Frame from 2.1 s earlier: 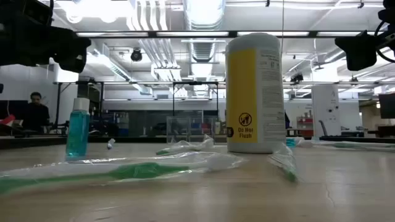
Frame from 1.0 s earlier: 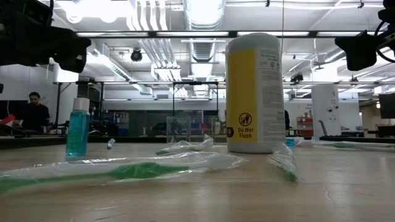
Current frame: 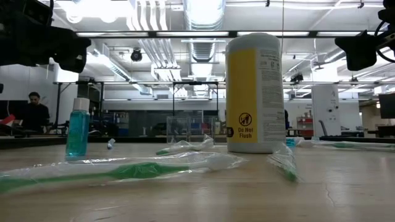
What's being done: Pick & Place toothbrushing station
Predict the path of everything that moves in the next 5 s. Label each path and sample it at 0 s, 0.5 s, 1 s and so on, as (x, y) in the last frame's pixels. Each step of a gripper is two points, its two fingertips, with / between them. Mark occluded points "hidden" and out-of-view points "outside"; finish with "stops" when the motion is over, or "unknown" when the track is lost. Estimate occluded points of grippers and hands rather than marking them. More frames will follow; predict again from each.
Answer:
robot's left gripper: (89, 49)/(73, 41) (89, 49)/(73, 41) (89, 49)/(73, 41) (88, 50)/(73, 41) (90, 61)/(75, 53) (98, 60)/(88, 56) (106, 61)/(99, 55) (108, 72)/(101, 65) (104, 96)/(98, 89) (92, 100)/(81, 91) (93, 107)/(81, 99)

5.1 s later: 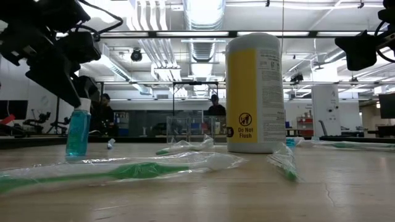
blue mouthwash bottle: (78, 128) (79, 127) (89, 115) (119, 86) (155, 65) (180, 70) (194, 83) (195, 99) (194, 112) (188, 122) (188, 126)
clear plastic organizer: (199, 130) (199, 130) (199, 130) (199, 130) (199, 130) (199, 130) (199, 130) (199, 130) (198, 130) (194, 130) (191, 130)
robot's left gripper: (92, 110)/(81, 103) (93, 112)/(85, 106) (95, 106)/(90, 101) (129, 66)/(128, 62) (157, 55)/(157, 50) (181, 62)/(182, 59) (193, 73)/(195, 71) (193, 89)/(195, 87) (193, 102)/(196, 100) (188, 115)/(190, 113) (184, 117)/(188, 115)

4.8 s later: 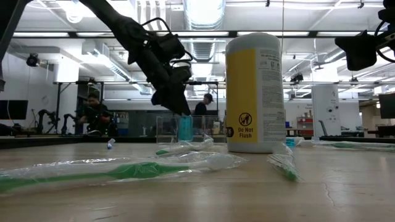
blue and white toothbrush: (111, 144) (111, 144) (111, 144) (111, 144) (111, 144) (111, 144) (110, 144) (108, 144) (107, 142) (114, 125) (134, 101)
robot's left gripper: (185, 117)/(188, 115) (185, 115)/(189, 112) (175, 82)/(178, 77) (135, 82)/(140, 75) (114, 99)/(124, 95) (109, 118)/(120, 114) (106, 135)/(117, 133) (109, 145)/(117, 144) (114, 144)/(116, 144) (125, 124)/(126, 124) (153, 73)/(154, 73)

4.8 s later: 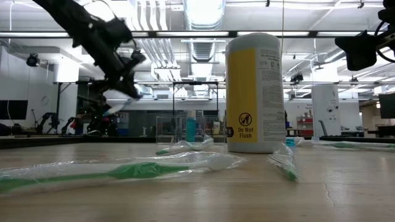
blue mouthwash bottle: (191, 126) (191, 126) (191, 126) (189, 126) (183, 126) stops
blue and white toothbrush: (122, 106) (151, 94) (175, 86) (170, 97) (164, 111) (163, 111) (167, 112) (168, 113) (169, 117) stops
clear plastic organizer: (191, 130) (191, 130) (191, 130) (190, 130) (184, 130) stops
robot's left gripper: (138, 97)/(139, 96) (167, 59)/(168, 59) (182, 62)/(183, 62) (178, 78)/(178, 78) (171, 92)/(172, 91) (171, 90)/(172, 89) (171, 91)/(172, 89) (171, 91)/(173, 88) (167, 85)/(170, 81) (155, 65)/(157, 60) (139, 61)/(142, 54)

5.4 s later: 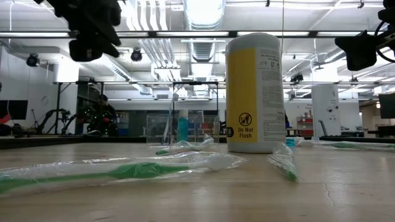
robot's left gripper: (120, 52)/(122, 42) outside outside outside outside outside outside outside outside outside outside

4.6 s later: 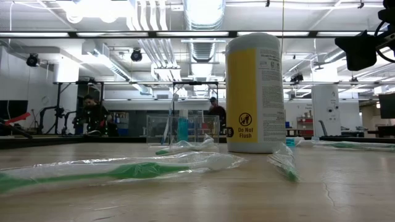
blue mouthwash bottle: hidden hidden hidden hidden hidden hidden hidden hidden (125, 54) (156, 73) (168, 83)
robot's left gripper: outside outside outside outside outside outside outside (53, 8)/outside (130, 35)/(128, 27) (155, 61)/(157, 56) (167, 71)/(170, 67)

